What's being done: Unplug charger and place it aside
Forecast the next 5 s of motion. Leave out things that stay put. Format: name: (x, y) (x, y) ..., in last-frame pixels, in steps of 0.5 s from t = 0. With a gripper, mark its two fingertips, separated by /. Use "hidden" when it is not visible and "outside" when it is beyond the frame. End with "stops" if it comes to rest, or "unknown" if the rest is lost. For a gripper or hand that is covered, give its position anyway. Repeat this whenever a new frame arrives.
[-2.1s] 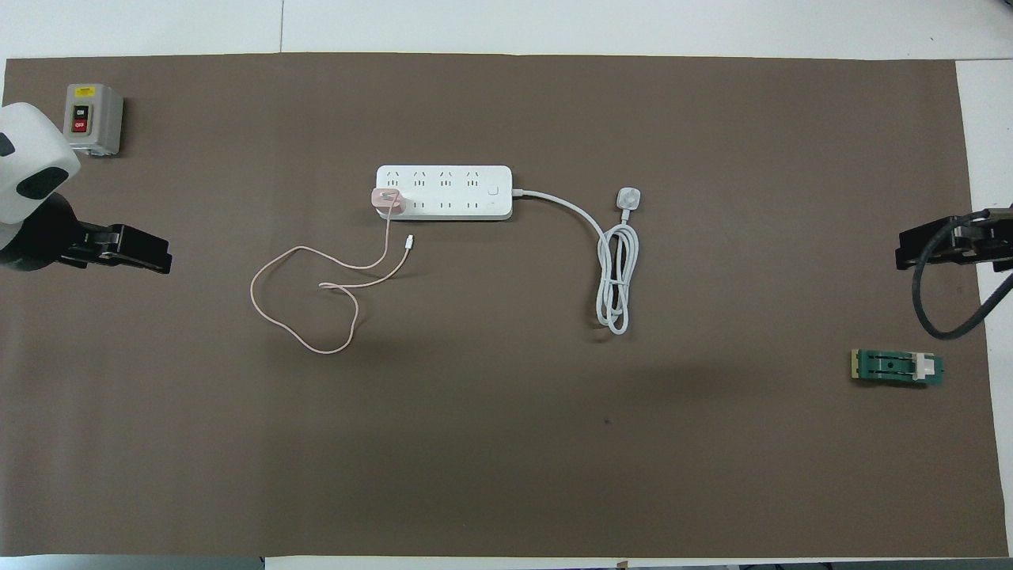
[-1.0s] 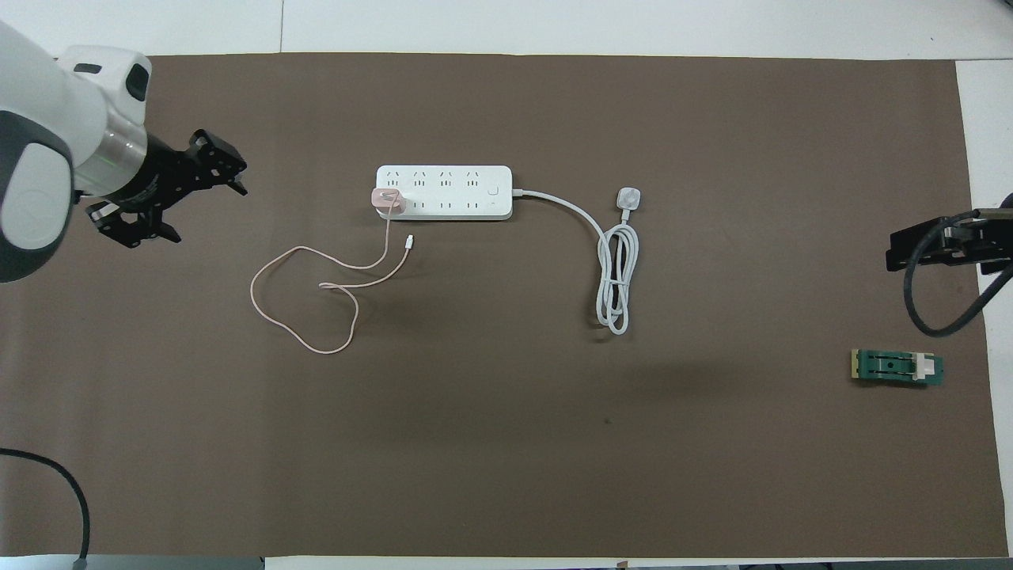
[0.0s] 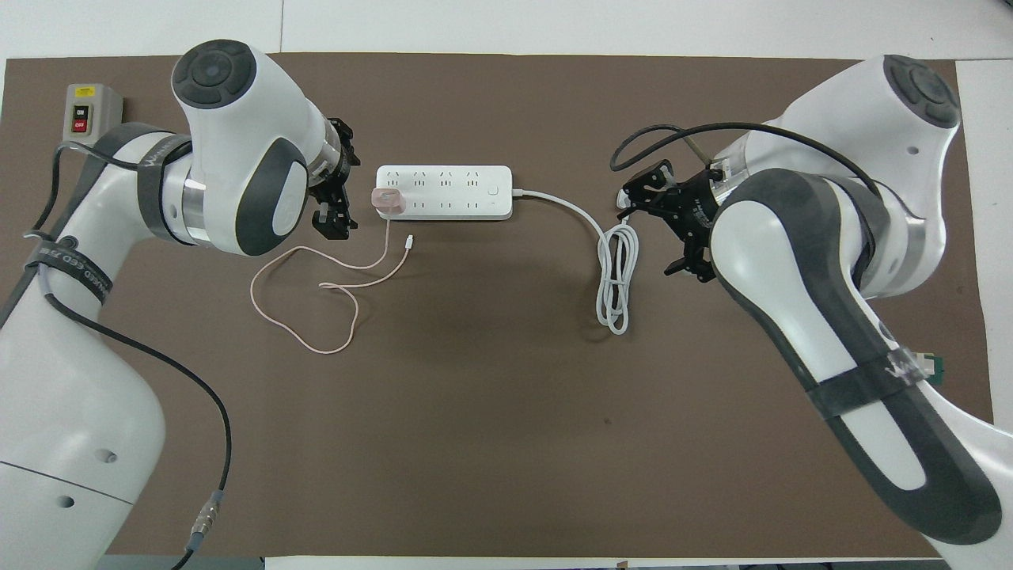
robot's left gripper: (352, 165)/(350, 223) (383, 185)/(384, 240) (389, 190)/(392, 244) (389, 192)/(392, 245) (389, 193)/(391, 223) (390, 193)/(391, 212) stops
robot's right gripper: (666, 266)/(623, 216) (559, 256)/(536, 200) (513, 230)/(503, 173) (496, 216)/(490, 163) (493, 209)/(488, 156) (489, 209)/(484, 157) stops

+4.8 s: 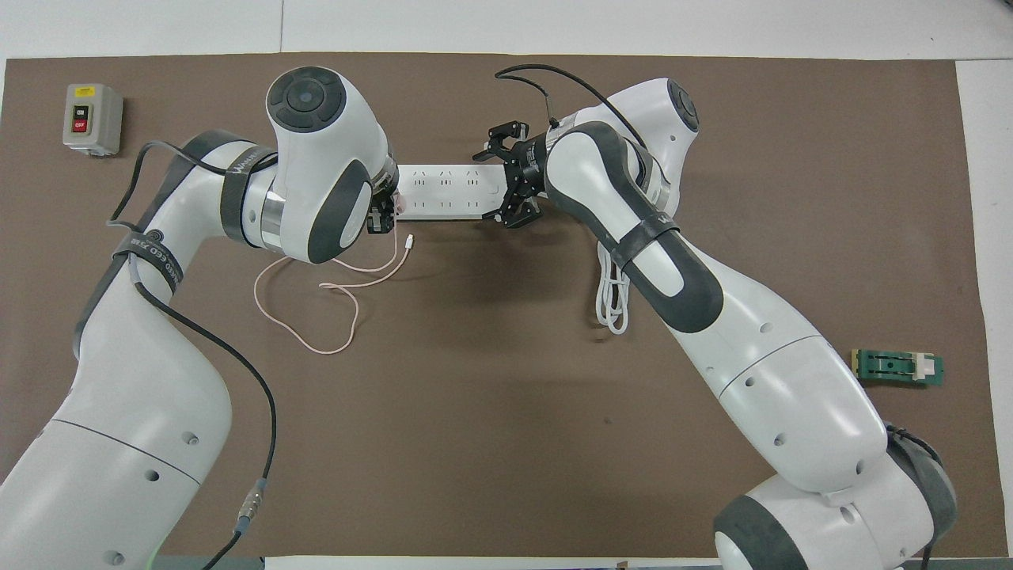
pink charger with cable: (386, 199) (386, 199) (386, 199) (386, 199) (386, 199) (359, 187) (284, 167) (158, 166) (106, 181) (174, 212) (169, 223)
robot's left gripper: (389, 191)/(390, 210) (390, 191)/(390, 210) (390, 191)/(390, 210) (390, 192)/(390, 211) (389, 190)/(388, 210) (357, 173)/(357, 194) (297, 155)/(286, 176) (151, 163)/(126, 172) (103, 179)/(77, 179) (116, 181)/(66, 181) (119, 178)/(45, 177)
robot's right gripper: (486, 213)/(477, 160) (486, 213)/(477, 160) (485, 213)/(476, 161) (482, 216)/(474, 165) (481, 216)/(475, 165) (481, 215)/(475, 165) (481, 215)/(475, 165) (482, 215)/(476, 163) (486, 215)/(481, 162) (510, 211)/(505, 159) (537, 200)/(529, 145)

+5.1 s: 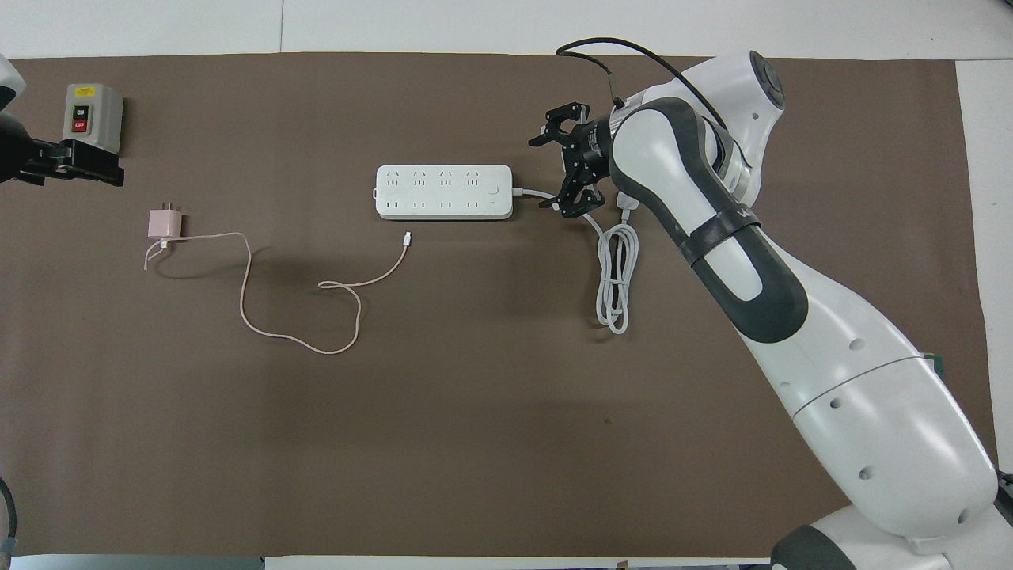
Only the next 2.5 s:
robot's left gripper: (113, 177)/(38, 176) (66, 213)/outside (65, 248)/outside (114, 243)/(31, 245) (128, 260)/(48, 254) (138, 265)/(58, 256)
robot's right gripper: (542, 202)/(533, 146) (600, 218)/(575, 163) (680, 211)/(629, 172) (820, 191)/(753, 178) (931, 218)/(850, 222) (962, 256)/(877, 265)

